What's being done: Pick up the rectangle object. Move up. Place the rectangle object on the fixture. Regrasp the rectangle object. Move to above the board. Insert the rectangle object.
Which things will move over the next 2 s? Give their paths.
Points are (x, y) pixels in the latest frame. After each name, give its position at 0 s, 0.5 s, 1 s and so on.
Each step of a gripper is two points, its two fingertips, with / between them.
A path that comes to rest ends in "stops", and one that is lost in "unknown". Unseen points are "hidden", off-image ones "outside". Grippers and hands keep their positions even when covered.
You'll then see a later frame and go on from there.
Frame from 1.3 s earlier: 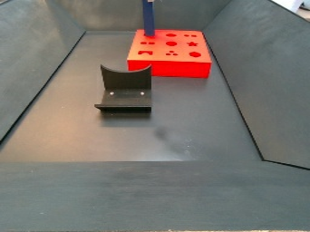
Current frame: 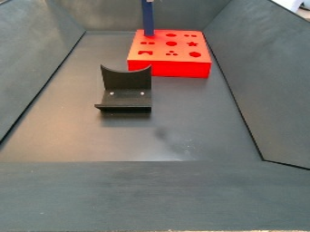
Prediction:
blue rectangular peg: (148, 14) (148, 14) (147, 19) (148, 22) (149, 26)
gripper: outside/(149, 1) outside/(149, 1) (150, 4)/(149, 7) (151, 7)/(150, 11) (152, 14)/(151, 18)

